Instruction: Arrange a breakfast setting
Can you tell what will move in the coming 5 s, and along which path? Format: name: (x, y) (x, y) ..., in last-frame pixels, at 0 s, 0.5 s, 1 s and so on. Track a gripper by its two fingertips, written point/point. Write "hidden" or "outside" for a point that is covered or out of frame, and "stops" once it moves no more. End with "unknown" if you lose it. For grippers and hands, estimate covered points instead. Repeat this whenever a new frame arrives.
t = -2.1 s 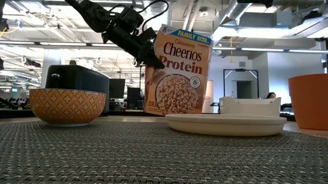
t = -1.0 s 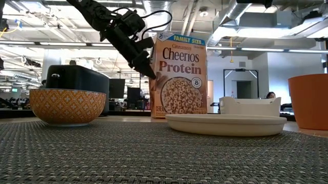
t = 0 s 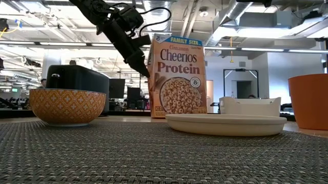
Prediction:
robot's left gripper: (148, 75)/(149, 76) (145, 73)/(147, 75) (139, 58)/(141, 57) (123, 34)/(127, 28) (119, 10)/outside (99, 25)/(108, 21) (89, 51)/(98, 51) (89, 59)/(97, 60) (83, 69)/(92, 70) (85, 74)/(90, 74) (85, 75)/(88, 75)
robot's right gripper: outside outside outside outside outside/(234, 4) outside/(232, 4) outside/(234, 7) stops

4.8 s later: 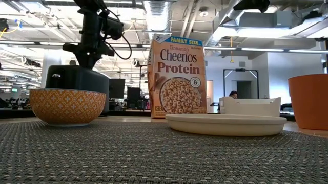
bagel half: hidden hidden (102, 51) (110, 29) (124, 15) (153, 15) (175, 39) (194, 68) (213, 97) (216, 106) (214, 111)
robot's left gripper: (85, 74)/(87, 75) (88, 73)/(88, 73) (96, 46)/(97, 46) (105, 21)/(106, 21) (112, 5)/(113, 4) (138, 6)/(139, 5) (182, 27)/(183, 25) (206, 70)/(207, 69) (199, 88)/(200, 88) (195, 91)/(198, 89) (192, 93)/(202, 86)
robot's right gripper: outside/(234, 8) outside/(234, 6) outside/(233, 6) outside/(233, 6) outside/(234, 4) outside/(236, 0) outside/(259, 1) outside outside outside outside

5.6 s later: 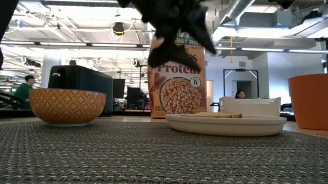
red apple: hidden hidden hidden hidden hidden hidden hidden hidden hidden (231, 79) (220, 42)
robot's left gripper: (201, 71)/(214, 57) (205, 10)/outside outside outside outside (126, 2)/outside (125, 4)/outside (124, 5)/outside (124, 6)/outside (124, 5)/outside (126, 4)/outside
robot's right gripper: outside/(270, 1) outside/(264, 7) outside/(242, 12) (228, 14)/(234, 25) (224, 39)/(233, 47) (229, 77)/(245, 83) (228, 97)/(245, 103) (222, 102)/(238, 108) (225, 101)/(236, 105) (232, 71)/(241, 77) (226, 33)/(230, 45)

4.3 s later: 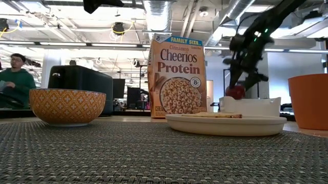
red apple: (235, 94) (224, 57) (215, 28) hidden hidden hidden hidden hidden hidden hidden hidden
robot's left gripper: (124, 5)/outside (125, 4)/outside (126, 6)/outside outside outside outside outside outside outside outside outside
robot's right gripper: (229, 86)/(239, 90) (230, 46)/(236, 56) (211, 9)/(211, 26) outside outside outside outside outside outside outside outside

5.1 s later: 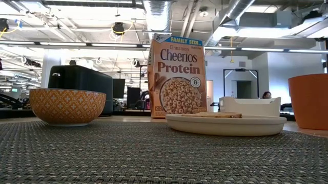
red apple: hidden hidden hidden hidden hidden hidden hidden hidden (177, 11) (165, 36) (145, 63)
robot's left gripper: outside outside outside outside outside outside outside outside (127, 14)/outside (115, 4)/outside outside
robot's right gripper: outside outside outside outside outside outside outside outside outside/(185, 13) (165, 23)/(169, 37) (139, 52)/(151, 64)

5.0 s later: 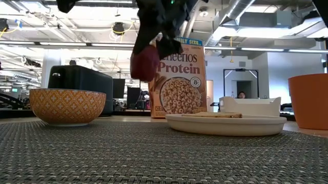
red apple: (145, 63) (140, 91) (145, 103) stops
robot's right gripper: (139, 52)/(151, 64) (133, 82)/(148, 90) (137, 94)/(152, 99) (136, 87)/(154, 94) (144, 39)/(158, 54) (178, 8)/(182, 26) (241, 2)/(234, 24) outside/(248, 23) (269, 1)/(248, 21) (266, 3)/(246, 22) (261, 5)/(244, 23)

